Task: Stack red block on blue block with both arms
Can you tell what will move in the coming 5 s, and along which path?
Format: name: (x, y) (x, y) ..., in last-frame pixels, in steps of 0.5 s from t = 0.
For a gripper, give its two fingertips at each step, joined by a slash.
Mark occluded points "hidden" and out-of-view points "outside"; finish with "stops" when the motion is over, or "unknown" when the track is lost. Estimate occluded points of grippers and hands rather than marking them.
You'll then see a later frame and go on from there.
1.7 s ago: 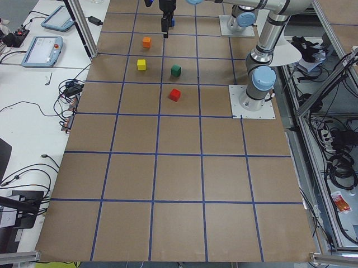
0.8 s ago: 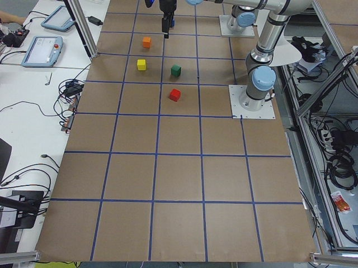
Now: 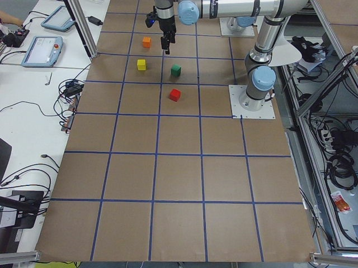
red block: (175, 95) (175, 95) (175, 95) (174, 94) (172, 92) (170, 91) (165, 74) (161, 57) (163, 51) stops
right gripper: (167, 54)/(168, 49) (170, 71)/(172, 65) (172, 87)/(176, 82) (172, 91)/(176, 86) (170, 92)/(174, 87) (169, 93)/(172, 88) (164, 76)/(166, 72) (160, 60)/(162, 55) (163, 53)/(163, 49) stops

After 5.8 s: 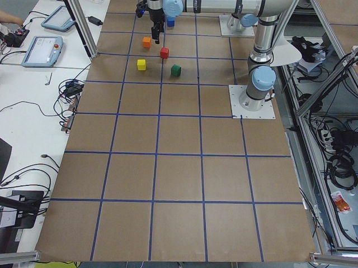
red block: (164, 53) (164, 53) (164, 53) (164, 52) (163, 48) (162, 44) hidden hidden hidden hidden hidden
right gripper: (157, 44)/(158, 39) (162, 43)/(162, 38) (166, 42)/(167, 37) stops
left gripper: outside outside outside (162, 52)/(162, 46) (161, 48)/(162, 43) (161, 45)/(162, 40) (163, 37)/(164, 33) (166, 27)/(166, 23) (168, 18)/(169, 14) stops

